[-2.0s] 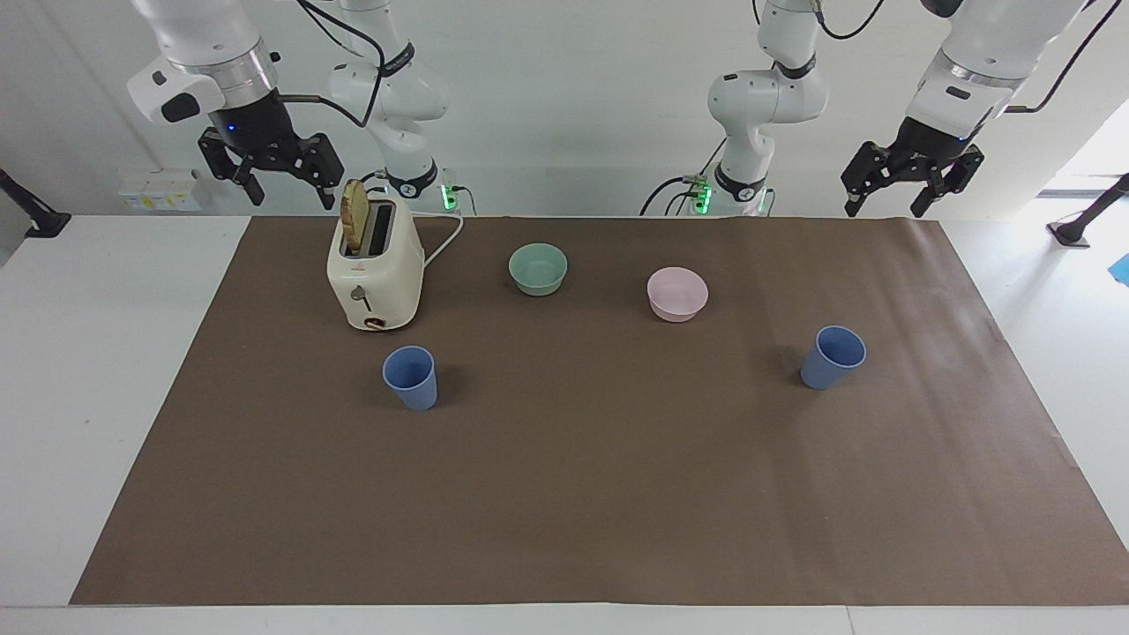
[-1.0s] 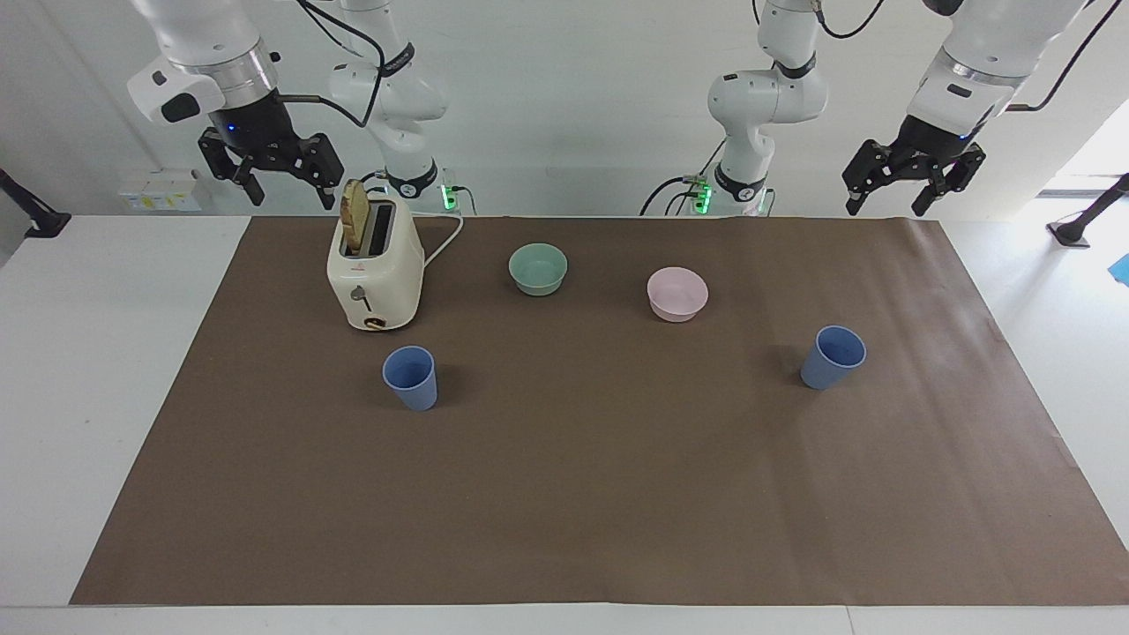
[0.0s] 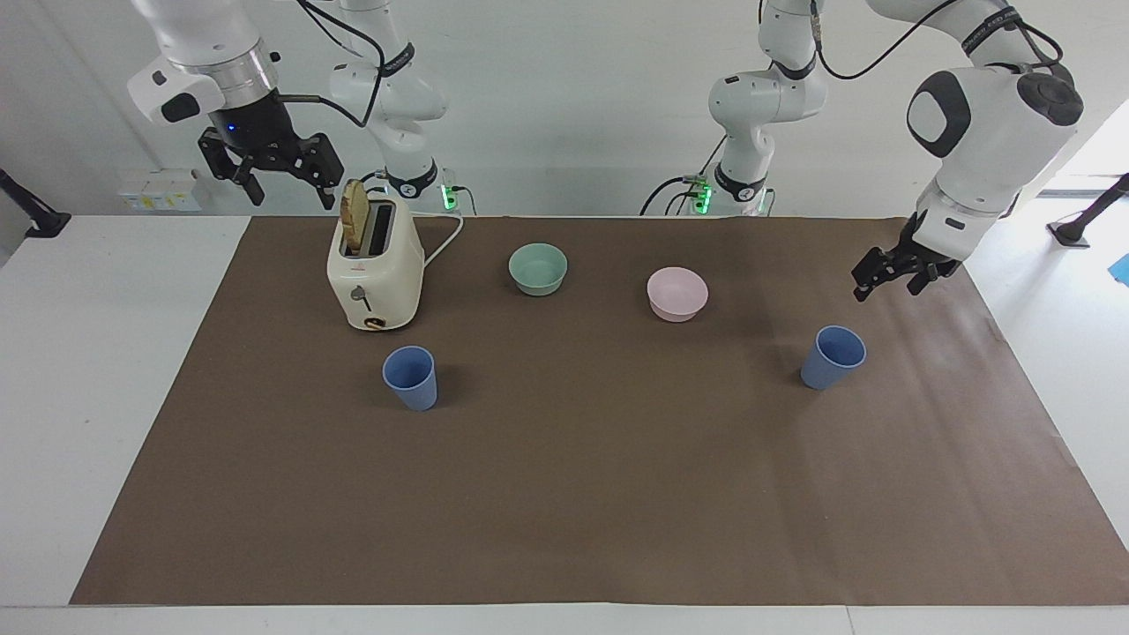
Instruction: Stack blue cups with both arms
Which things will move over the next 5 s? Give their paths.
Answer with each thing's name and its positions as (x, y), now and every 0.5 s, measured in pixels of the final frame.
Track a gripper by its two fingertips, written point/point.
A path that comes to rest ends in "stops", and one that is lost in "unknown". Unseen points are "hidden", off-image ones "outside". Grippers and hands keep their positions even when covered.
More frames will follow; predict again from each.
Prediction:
blue cup: (833, 356) (833, 356) (833, 356) (842, 354) (840, 348) (712, 357) (654, 360) (610, 354) stops
robot's left gripper: (862, 300)/(911, 294) (842, 345)/(886, 337) (840, 349)/(871, 343) (866, 351)/(868, 351) (866, 340)/(868, 339) (734, 345)/(737, 345) (636, 350)/(638, 349) (622, 350)/(625, 349) (624, 356)/(638, 353) (655, 364)/(700, 351) (750, 322)/(801, 312)
robot's right gripper: (261, 200)/(327, 204) (261, 200)/(327, 204) (261, 200)/(327, 204) (261, 200)/(327, 204) (261, 200)/(327, 204) (261, 200)/(327, 204) (261, 210)/(325, 215) (281, 260)/(342, 264) (318, 317)/(375, 318) (340, 353)/(393, 352) (351, 366)/(402, 365)

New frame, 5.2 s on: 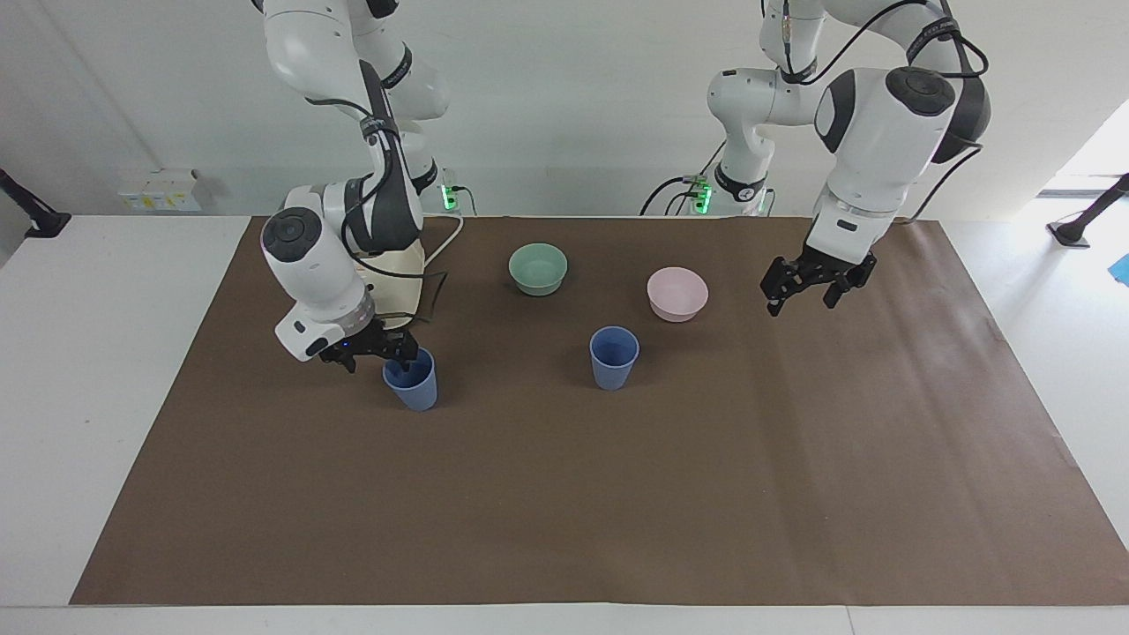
blue cup: (411, 377) (411, 377) (412, 362) (475, 338) (551, 312) (610, 294) (618, 309) (615, 325) (614, 333) (615, 343) (614, 351)
robot's left gripper: (778, 313)/(830, 306) (833, 290)/(891, 291) (858, 233)/(921, 235) (866, 204)/(931, 207) stops
robot's right gripper: (354, 368)/(404, 367) (385, 372)/(397, 372) (387, 360)/(390, 360) (469, 323)/(472, 323) (557, 291)/(560, 291) (592, 298)/(595, 298) (592, 313)/(595, 313) (590, 320)/(592, 320) (591, 329)/(594, 329) (587, 337)/(595, 337) (576, 336)/(604, 337)

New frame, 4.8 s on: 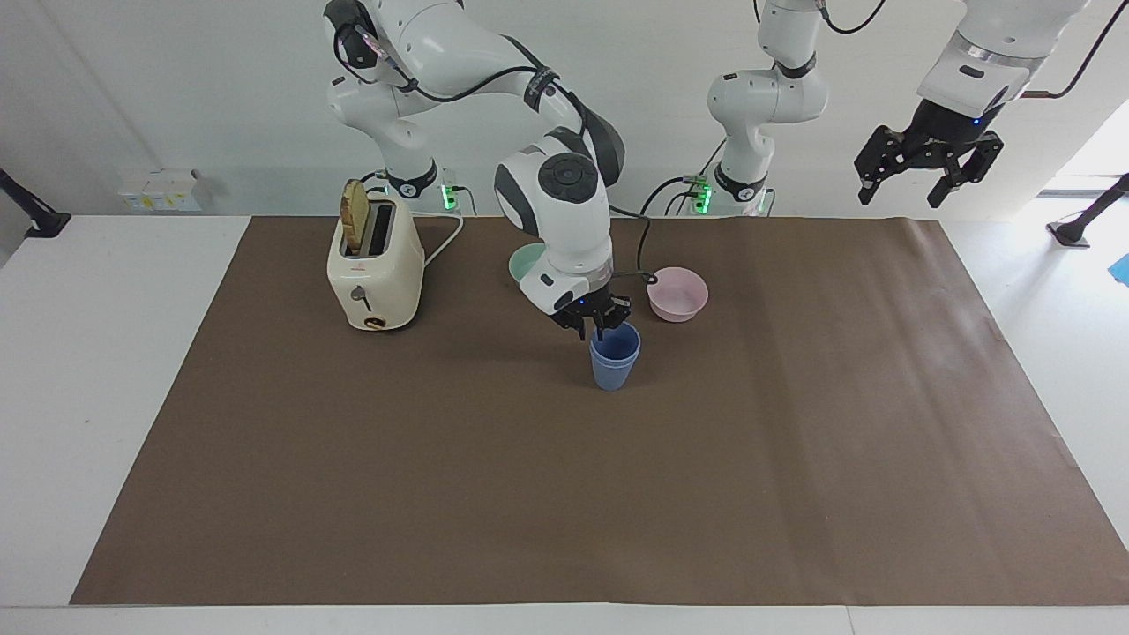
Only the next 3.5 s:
robot's right gripper: (582, 337)/(600, 337) (529, 330)/(583, 333) (432, 316)/(492, 317) (347, 278)/(412, 277) (299, 257)/(367, 259) (261, 248)/(328, 251) (258, 233)/(325, 236) (259, 231)/(325, 234)

